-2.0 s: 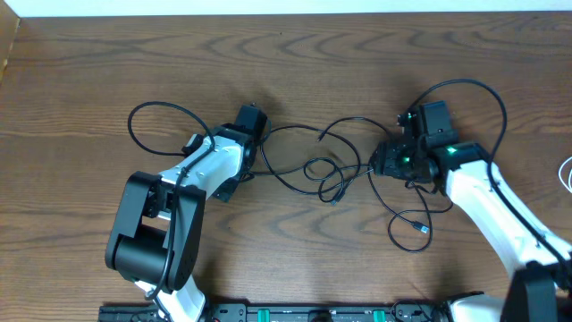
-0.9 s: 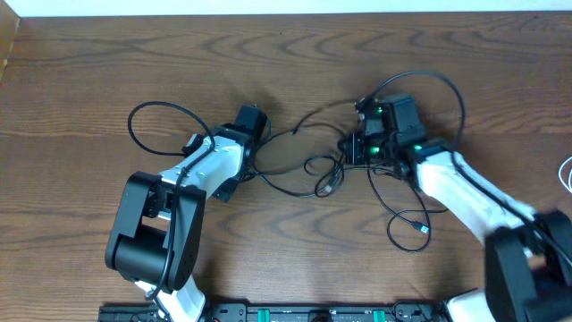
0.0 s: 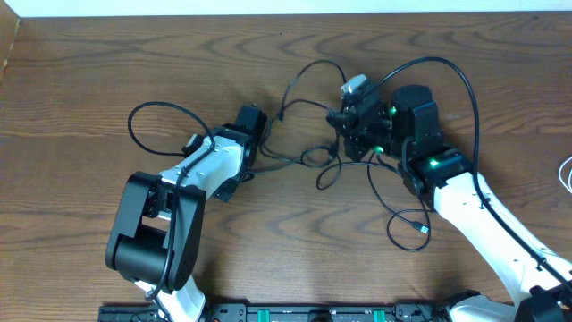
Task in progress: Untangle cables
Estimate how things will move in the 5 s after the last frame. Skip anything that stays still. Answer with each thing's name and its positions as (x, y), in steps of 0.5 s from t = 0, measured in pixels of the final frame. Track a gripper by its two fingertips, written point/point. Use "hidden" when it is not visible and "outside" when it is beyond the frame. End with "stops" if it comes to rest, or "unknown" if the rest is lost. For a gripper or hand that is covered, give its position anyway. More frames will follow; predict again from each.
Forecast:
shorter black cable: (311, 117) (316, 94) (342, 129) (344, 154) (346, 161) (347, 161) (347, 162) (350, 163) (352, 160) (354, 144) (372, 141)
robot's right gripper: (329, 116)/(329, 116) (326, 90)/(326, 90) (357, 113)/(360, 113) (350, 117)/(357, 115) (373, 157)/(392, 160) (385, 165)/(386, 166) (365, 156)/(392, 168) (380, 168)/(409, 183) (385, 169)/(385, 169) (344, 138)/(344, 138) (388, 127)/(388, 127)

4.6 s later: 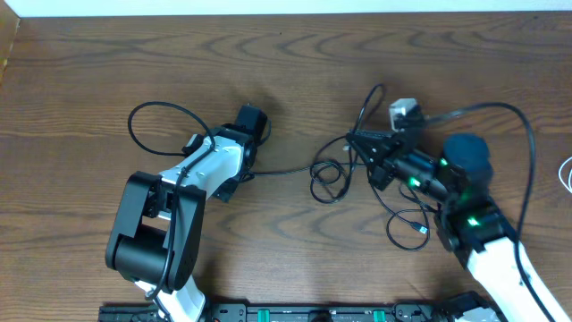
shorter black cable: (354, 140) (376, 142) (399, 143) (404, 131) (410, 116) (413, 112) (416, 117) (406, 134) (365, 174) (350, 182) (348, 180)
longer black cable: (366, 191) (366, 186) (366, 182) (366, 181) (366, 180) (365, 180) (361, 178) (357, 177) (356, 177) (348, 177) (344, 177)
robot's left gripper: (214, 190)/(233, 157) (216, 186)/(237, 155) (308, 169)/(334, 168) (331, 175)/(351, 158) (350, 177)/(369, 146) (362, 184)/(381, 162) (315, 192)/(337, 173) (298, 186)/(328, 161) (297, 185)/(327, 160) (279, 188)/(311, 166) (262, 193)/(303, 186)
robot's right gripper: (350, 135)/(350, 135) (387, 128)/(387, 128) (391, 124)/(391, 124) (402, 102)/(402, 102) (395, 96)/(395, 96) (400, 89)/(400, 89) (421, 83)/(421, 83) (431, 96)/(431, 96) (385, 162)/(385, 162) (387, 169)/(387, 169) (393, 166)/(393, 166)

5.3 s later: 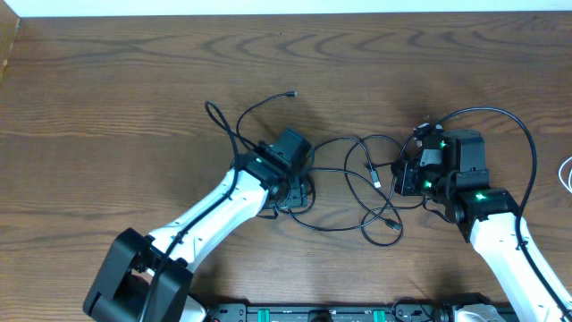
shorter black cable: (349, 180) (349, 180) (349, 180) (349, 180) (345, 177) (332, 156) (327, 138) (364, 164) (371, 169) (378, 166) (384, 162)
robot's left gripper: (267, 199)/(298, 196) (269, 197)/(290, 195) (279, 203)/(299, 203) (282, 203)/(295, 203) (281, 205)/(283, 204) (271, 156)/(273, 156) (289, 131)/(291, 131) (352, 148)/(354, 148) (363, 165)/(364, 166) (357, 163)/(359, 164) (356, 162)/(357, 163)
robot's right gripper: (393, 166)/(393, 166) (394, 166)/(394, 166) (393, 166)/(394, 166) (393, 166)/(394, 166) (394, 167)/(394, 167) (394, 167)/(394, 167) (393, 167)/(393, 167) (382, 150)/(383, 150) (377, 144)/(382, 150) (375, 142)/(387, 153) (423, 140)/(446, 164)

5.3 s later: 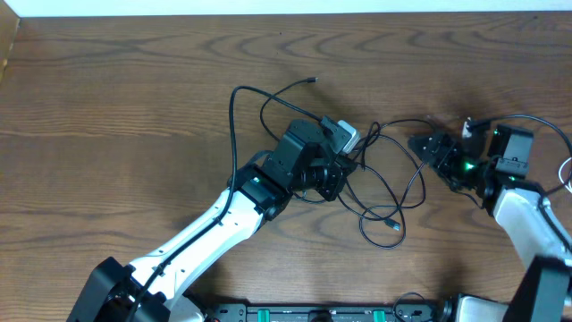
shorter black cable: (388, 160) (384, 164) (381, 167) (379, 164) (386, 133) (393, 102) (468, 53) (525, 33) (522, 42) (515, 47) (503, 39)
robot's left gripper: (355, 164)/(356, 165) (354, 164)/(356, 165) (364, 172)/(365, 174) (365, 172)/(366, 173) (351, 159)/(381, 188) stops
robot's right gripper: (410, 141)/(429, 160) (389, 141)/(397, 155) (368, 131)/(373, 143) (368, 138)/(368, 138) (375, 126)/(375, 126) (385, 69)/(385, 69) (448, 32)/(448, 32) (502, 11)/(502, 11) (503, 12)/(503, 12) (478, 50)/(500, 44) (483, 44)/(527, 49)

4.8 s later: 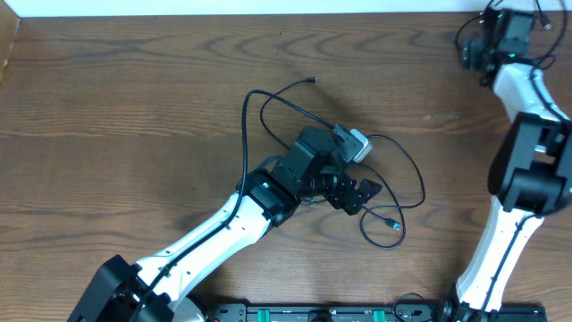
longer black cable: (349, 172) (349, 172) (349, 172) (349, 172) (349, 172) (349, 172) (337, 161) (330, 153) (329, 148) (344, 139) (386, 120)
robot's left gripper: (351, 158)/(381, 188) (351, 158)/(381, 188) (351, 159)/(381, 188) (346, 165)/(376, 193) (270, 147)/(310, 158) (236, 145)/(278, 148) stops
robot's right gripper: (474, 46)/(515, 45) (491, 26)/(539, 33) (475, 21)/(520, 34) (408, 84)/(448, 105) (397, 160)/(440, 179) (369, 203)/(405, 222) (339, 173)/(362, 184) (324, 174)/(361, 171) (328, 171)/(351, 163) (358, 172)/(358, 172) (425, 108)/(425, 108)

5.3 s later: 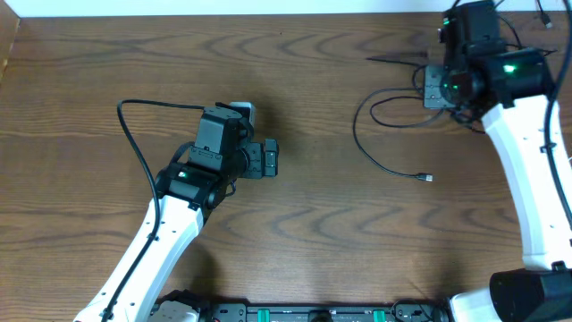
longer black cable: (410, 108) (428, 87) (447, 67) (459, 54) (447, 71) (429, 87) (413, 98) (412, 102) (416, 105) stops
robot's right gripper: (443, 92)/(443, 92) (437, 38)/(437, 38) outside (496, 23)/(496, 23) (488, 53)/(488, 53) (463, 93)/(463, 93) (432, 106)/(432, 106) (428, 114)/(451, 105) (435, 109)/(477, 97) (488, 60)/(530, 77) (497, 57)/(522, 83)

